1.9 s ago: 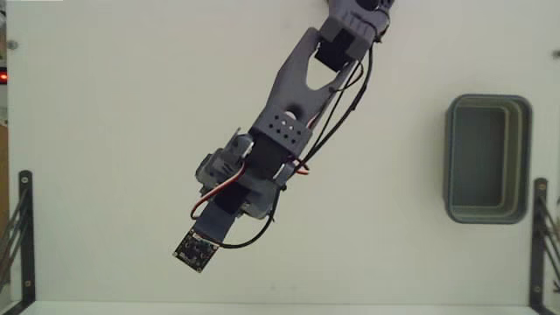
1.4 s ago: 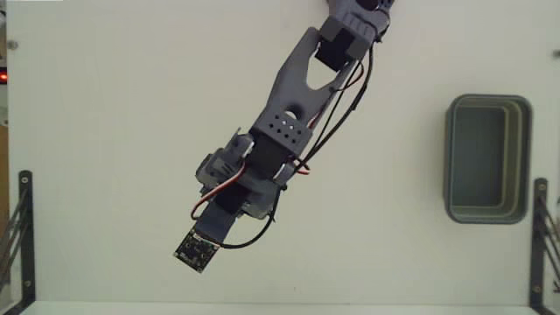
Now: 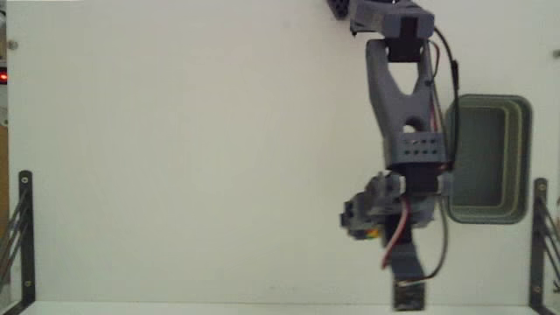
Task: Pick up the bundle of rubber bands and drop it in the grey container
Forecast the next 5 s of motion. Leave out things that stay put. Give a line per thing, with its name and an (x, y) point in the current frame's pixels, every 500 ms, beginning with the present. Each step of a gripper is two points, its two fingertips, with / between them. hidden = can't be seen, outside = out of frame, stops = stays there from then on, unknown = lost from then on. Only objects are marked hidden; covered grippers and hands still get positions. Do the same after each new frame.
bundle of colourful rubber bands: (374, 228) (438, 209) (487, 188) (504, 177) (505, 176) hidden hidden (474, 148) (474, 156) stops
gripper: (385, 245)/(384, 234) (461, 222)/(457, 210) (507, 192)/(500, 182) (523, 183)/(515, 173) (523, 182)/(515, 173) (523, 182)/(515, 173) (526, 179)/(471, 113) stops

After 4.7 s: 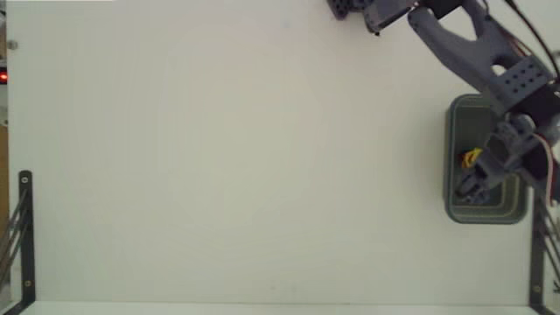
gripper: (526, 179)/(470, 112) (526, 179)/(470, 112) (526, 179)/(470, 112) (526, 179)/(470, 112) (521, 176)/(466, 109) (492, 177)/(446, 105) (452, 170)/(420, 95) (414, 156)/(396, 80) (389, 141)/(382, 68) (380, 134)/(377, 62) (380, 134)/(377, 62)

